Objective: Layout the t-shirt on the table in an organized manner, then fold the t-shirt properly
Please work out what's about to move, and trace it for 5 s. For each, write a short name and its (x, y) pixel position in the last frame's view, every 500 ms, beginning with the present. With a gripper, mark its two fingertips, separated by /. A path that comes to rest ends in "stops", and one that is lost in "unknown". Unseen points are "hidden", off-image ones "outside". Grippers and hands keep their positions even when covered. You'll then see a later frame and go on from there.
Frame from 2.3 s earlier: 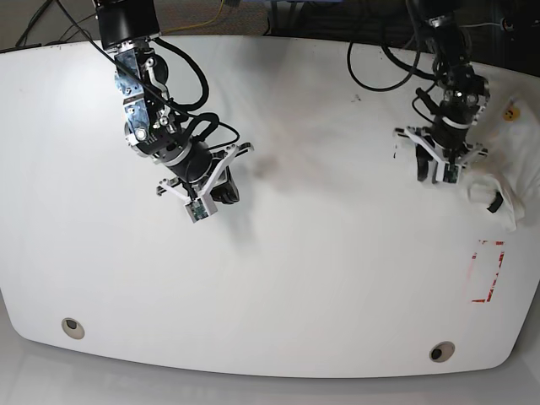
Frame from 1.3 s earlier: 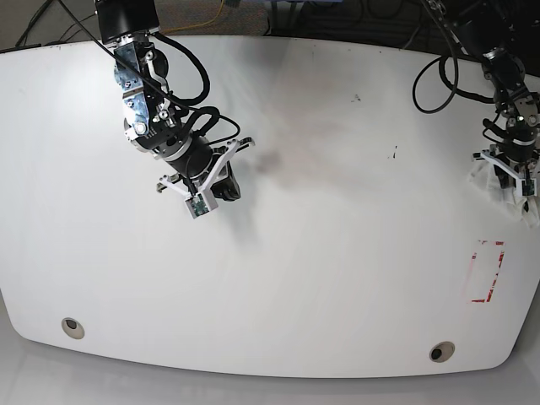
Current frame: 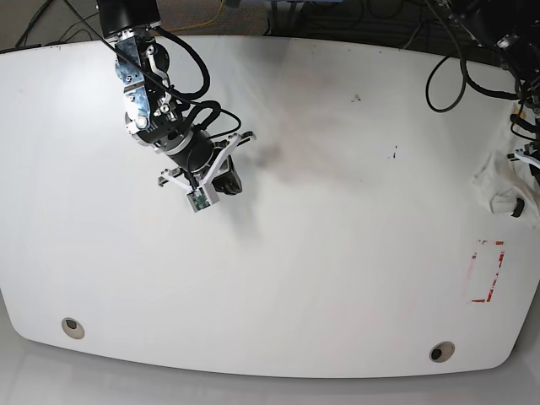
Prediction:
white t-shirt: (515, 167) (515, 167) (515, 162) (519, 147) (523, 133) (523, 131) (520, 139) stops
robot's left gripper: outside outside outside outside outside outside outside outside outside outside/(533, 181) outside
robot's right gripper: (238, 192)/(236, 193) (239, 188)/(237, 188) (241, 186)/(239, 186) (241, 183)/(240, 183) (243, 183)/(241, 184) (245, 176)/(243, 177) (245, 172)/(243, 173) (245, 177)/(243, 178) (245, 176)/(243, 177) (234, 176)/(232, 177) (234, 176)/(232, 177)

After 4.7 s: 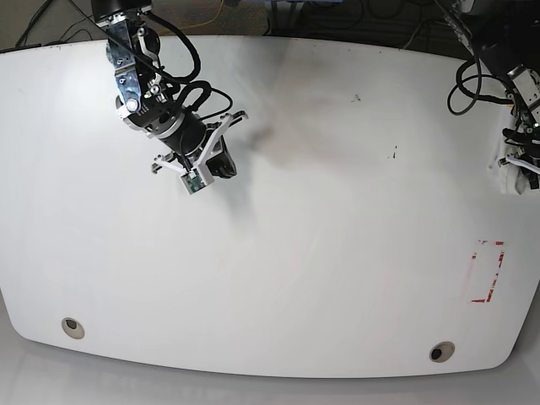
robot's left gripper: outside/(534, 182) outside outside outside outside/(534, 195) (538, 200)/(530, 202) (518, 226)/(507, 226) (446, 227)/(434, 224) (387, 211)/(374, 207) (372, 153)/(359, 149) (372, 87)/(360, 83)
robot's right gripper: (233, 176)/(231, 177) (235, 178)/(233, 179) (236, 180)/(234, 181) (236, 180)/(234, 180) (236, 179)/(234, 180) (236, 179)/(234, 180) (236, 179)/(234, 180) (199, 188)/(198, 189) (156, 187)/(154, 188) (145, 151)/(143, 151) (151, 88)/(149, 89)

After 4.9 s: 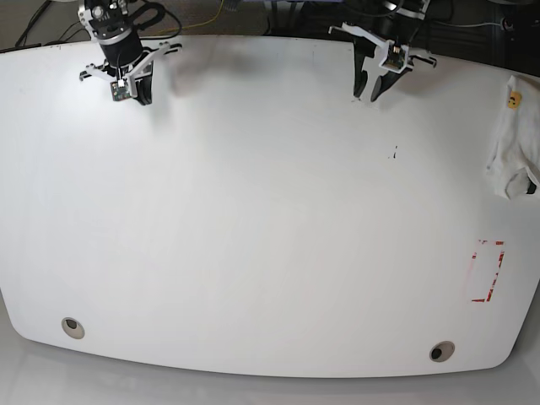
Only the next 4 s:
robot's left gripper: (373, 99)/(360, 95) (383, 46)/(371, 42) (387, 11)/(375, 8) outside outside outside (380, 6)/(372, 5) (378, 11)/(370, 10) (378, 15)/(370, 14)
robot's right gripper: (149, 103)/(147, 103) (160, 32)/(159, 32) outside outside outside outside outside outside (209, 2)/(208, 2)

